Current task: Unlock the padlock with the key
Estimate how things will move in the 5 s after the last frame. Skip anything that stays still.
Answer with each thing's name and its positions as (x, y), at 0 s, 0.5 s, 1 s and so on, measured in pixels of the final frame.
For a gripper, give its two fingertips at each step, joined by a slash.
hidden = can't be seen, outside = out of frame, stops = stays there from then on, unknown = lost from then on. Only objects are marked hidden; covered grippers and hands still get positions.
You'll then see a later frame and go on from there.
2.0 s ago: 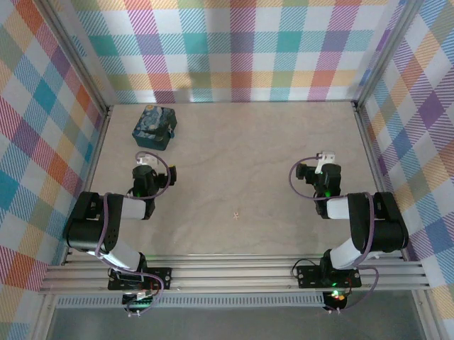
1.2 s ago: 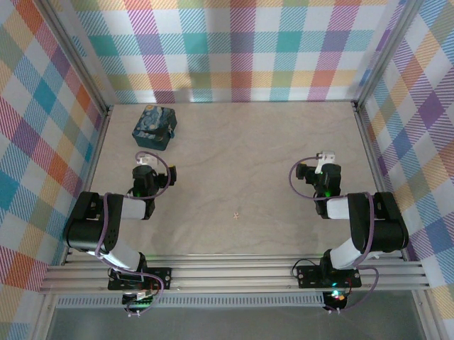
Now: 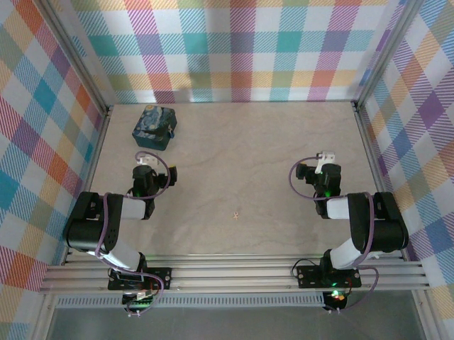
blue Starry Night tin box: (155, 127) (155, 127) (155, 128) (156, 131) (158, 138) (159, 143) (161, 143) (167, 143) (215, 162) (220, 166) (221, 165)
small blue padlock: (171, 132) (171, 132) (172, 133) (173, 134) (177, 140) hidden (179, 142) (184, 143) hidden (238, 172) (239, 172)
robot's left gripper: (146, 168)/(170, 167) (132, 152)/(156, 145) (133, 148)/(145, 133) (151, 150)/(158, 140) (173, 172)/(182, 164) (170, 167)/(185, 160) (141, 150)/(155, 140) (152, 149)/(164, 142) (198, 162)/(211, 160) (186, 159)/(201, 155) (210, 184)/(220, 177)
robot's right gripper: (304, 162)/(328, 164) (301, 156)/(325, 157) (299, 149)/(320, 157) (282, 162)/(301, 169) (284, 181)/(303, 189) (259, 187)/(279, 193) (213, 160)/(233, 164) (223, 177)/(243, 180) (228, 171)/(246, 175) (236, 146)/(254, 149) (219, 137)/(233, 136)

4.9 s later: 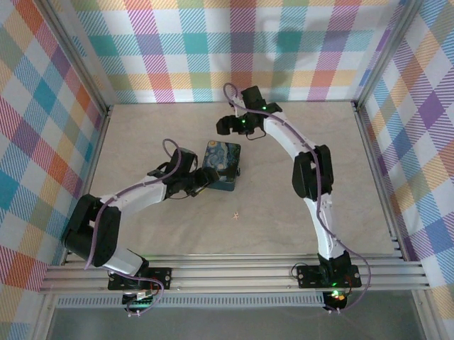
blue Starry Night tin box: (220, 166) (226, 164) (230, 161) (228, 162) (223, 154) (218, 150) stops
small blue padlock: (238, 172) (242, 174) (232, 175) (227, 177) (223, 169) (219, 165) stops
small silver keys on a ring: (236, 215) (236, 215) (236, 215) (236, 215) (236, 215) (236, 215) (236, 215) (236, 215) (235, 217) hidden (242, 189)
robot's left gripper: (205, 186)/(216, 179) (215, 183)/(224, 176) (211, 160)/(219, 152) (205, 160)/(215, 153) (202, 157)/(210, 150) (183, 155)/(196, 147) (183, 191)/(196, 186) (193, 197)/(206, 194) (191, 196)/(204, 193) (194, 194)/(205, 188) (223, 190)/(230, 185)
robot's right gripper: (219, 131)/(234, 130) (229, 145)/(238, 144) (243, 158)/(254, 158) (240, 160)/(252, 162) (237, 150)/(244, 152) (229, 149)/(245, 152) (247, 202)/(259, 204) (234, 214)/(244, 213) (235, 214)/(237, 214) (238, 204)/(238, 204) (248, 187)/(249, 188)

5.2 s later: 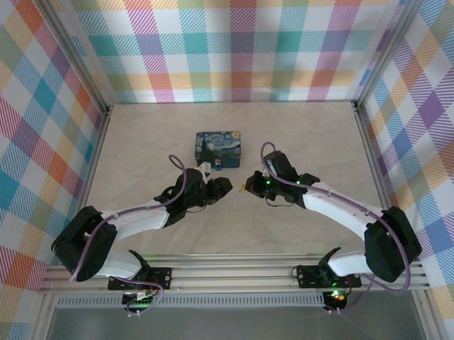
small silver keys on a ring: (242, 189) (243, 188) (246, 193) (248, 193) (240, 184) hidden hidden hidden hidden hidden (217, 184)
robot's left gripper: (228, 189)/(233, 185) (234, 190)/(238, 186) (242, 193)/(245, 190) (245, 191)/(245, 191) (240, 181)/(240, 181) (227, 184)/(227, 184) (220, 191)/(220, 191) (217, 191)/(217, 191) (215, 190)/(215, 190) (198, 175)/(210, 174) (208, 180)/(216, 184)
robot's right gripper: (246, 186)/(247, 186) (247, 187)/(247, 187) (249, 191)/(250, 191) (250, 190)/(250, 190) (252, 188)/(260, 192) (253, 197)/(263, 191) (226, 202)/(234, 189) (216, 197)/(220, 189) (214, 192)/(215, 192) (222, 184)/(222, 184) (225, 172)/(225, 172)

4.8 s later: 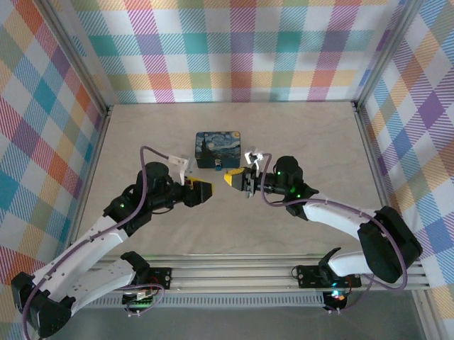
small silver keys on a ring: (213, 188) (222, 178) (227, 168) (229, 161) (230, 161) (231, 165) (231, 167) (232, 168) (233, 169) (234, 170) (234, 175)
robot's left gripper: (204, 182)/(213, 185) (218, 174)/(223, 176) (223, 171)/(225, 171) (225, 167)/(228, 167) (224, 170)/(229, 173) (223, 169)/(230, 177) (230, 166)/(237, 174) (236, 170)/(236, 170) (235, 173)/(235, 173) (234, 176)/(234, 176) (234, 180)/(234, 180)
robot's right gripper: (226, 176)/(226, 176) (225, 171)/(225, 171) (226, 166)/(226, 166) (227, 161)/(227, 161) (230, 164)/(231, 164) (233, 163)/(233, 163) (233, 164)/(234, 164) (234, 163)/(235, 163) (232, 159)/(236, 161) (235, 164)/(241, 168) (232, 166)/(239, 166)

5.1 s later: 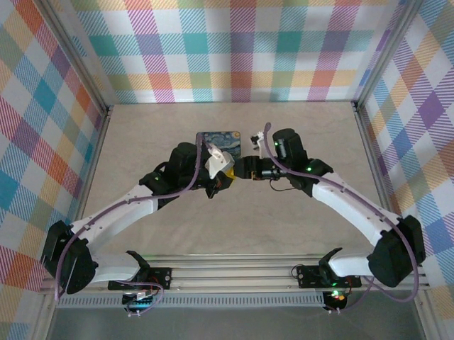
small silver keys on a ring: (234, 176) (237, 181) (242, 178) (248, 176) (251, 174) hidden hidden (248, 169) (245, 168) (242, 168) (241, 172)
robot's left gripper: (235, 178)/(235, 178) (233, 186)/(233, 186) (233, 185)/(233, 185) (228, 178)/(234, 189) (246, 174)/(253, 187) (254, 170)/(257, 175) (252, 166)/(252, 166) (245, 171)/(245, 171) stops
robot's right gripper: (230, 169)/(237, 170) (234, 175)/(235, 176) (239, 174)/(239, 174) (249, 166)/(249, 166) (254, 170)/(254, 170) (256, 170)/(256, 170) (258, 163)/(267, 168) (251, 158)/(257, 157) (249, 161)/(253, 160) (244, 163)/(245, 163) (243, 163)/(243, 163)

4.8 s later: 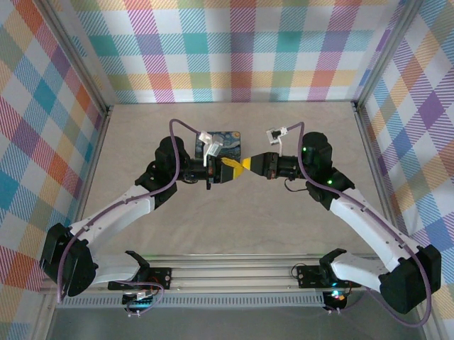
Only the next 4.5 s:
small silver keys on a ring: (241, 169) (240, 177) (240, 174) (238, 178) (236, 179) (236, 179) (236, 178) (236, 179) (218, 187) (210, 189)
robot's left gripper: (242, 169)/(242, 169) (241, 168)/(243, 172) (228, 162)/(234, 170) (231, 174)/(233, 179) (234, 173)/(235, 177) (235, 175)/(236, 178) (236, 175)/(236, 177) (235, 176)/(236, 177) (216, 182)/(216, 182) (204, 189)/(204, 189)
robot's right gripper: (243, 163)/(243, 163) (243, 164)/(243, 164) (244, 163)/(244, 163) (239, 168)/(239, 168) (238, 168)/(238, 168) (237, 167)/(237, 167) (237, 167)/(237, 167) (235, 166)/(235, 166) (233, 160)/(241, 157) (226, 175)/(232, 175)

